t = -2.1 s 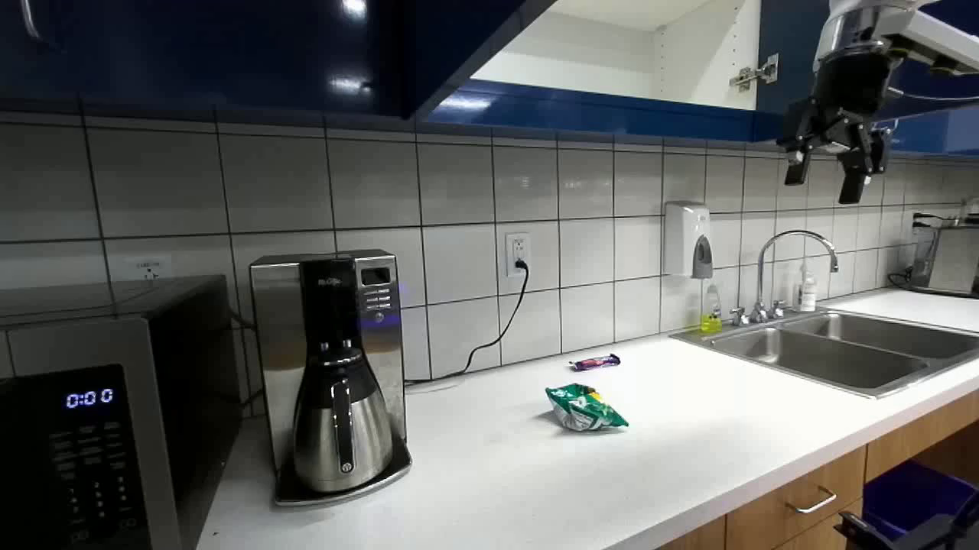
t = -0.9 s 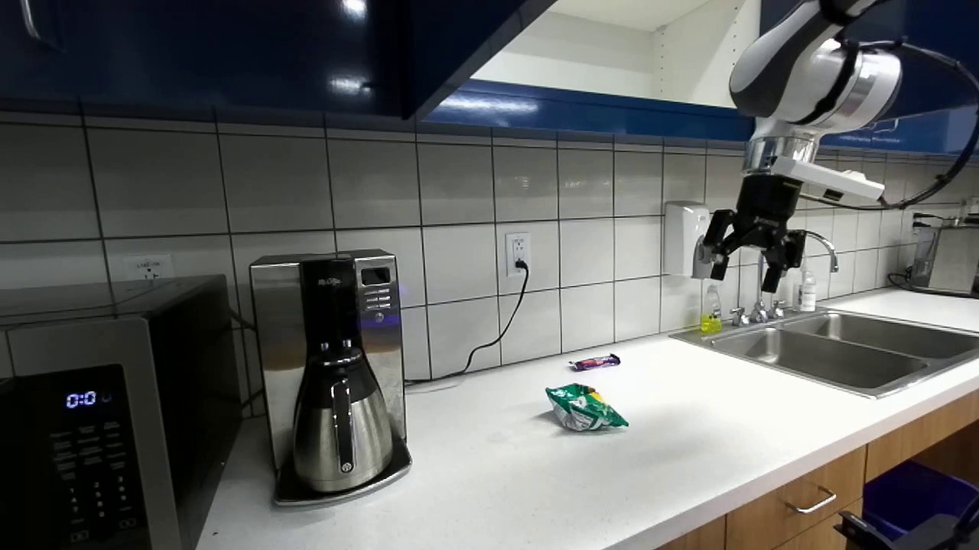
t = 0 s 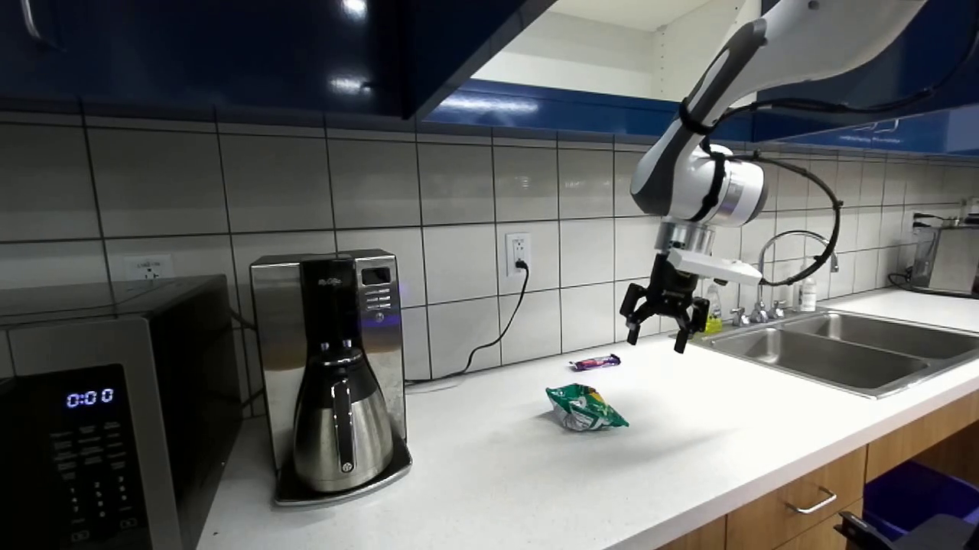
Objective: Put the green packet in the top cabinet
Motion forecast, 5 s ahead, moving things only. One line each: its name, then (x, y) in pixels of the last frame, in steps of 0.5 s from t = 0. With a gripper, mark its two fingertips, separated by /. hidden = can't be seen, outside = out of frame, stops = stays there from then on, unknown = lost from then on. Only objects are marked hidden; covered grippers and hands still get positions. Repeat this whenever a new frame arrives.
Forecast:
green snack packet: (584, 408) (584, 408) (584, 408) (584, 408) (585, 408) (585, 409) (584, 407) (589, 400) (603, 387) (636, 370) (672, 327)
gripper: (677, 351)/(635, 345) (649, 369)/(608, 364) (625, 379)/(586, 375) (609, 388)/(572, 385) (600, 395)/(574, 393) (587, 399)/(583, 399) (587, 398)/(587, 398) (590, 392)/(590, 392) (601, 375)/(601, 375) (631, 361)/(631, 361) (670, 321)/(669, 321)

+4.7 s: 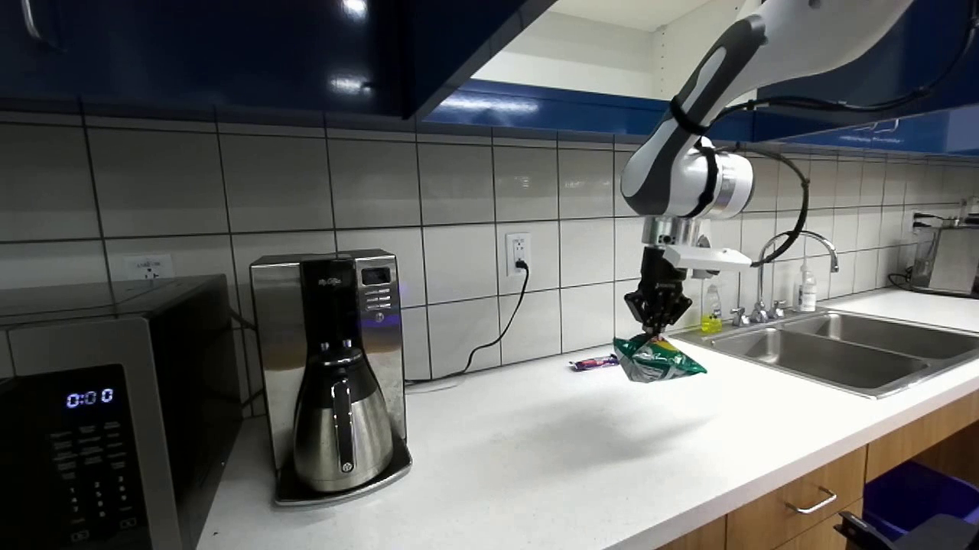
green snack packet: (656, 359) (685, 299) (688, 211) (659, 119) (638, 46) (611, 35) (583, 44) (567, 56) (564, 67) (557, 74) (551, 79)
gripper: (651, 347)/(651, 347) (679, 288)/(678, 288) (682, 198)/(682, 198) (657, 107)/(657, 107) (638, 33)/(638, 33) (615, 16)/(615, 15) (586, 34)/(586, 34) (571, 45)/(571, 45) (568, 56)/(567, 56) (565, 70)/(564, 70) (572, 74)/(555, 70)

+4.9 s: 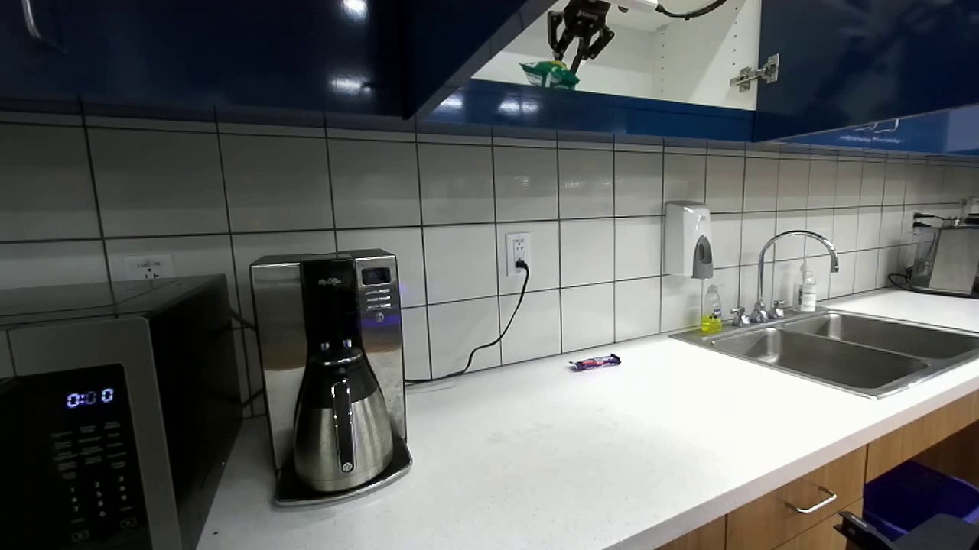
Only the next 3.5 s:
gripper: (571, 75)/(556, 72) (584, 63)/(549, 55) (595, 39)/(557, 29) (625, 22)/(584, 9) (682, 22)/(636, 6) (726, 68)/(676, 53) (752, 134)/(704, 125) (772, 193)/(728, 190)

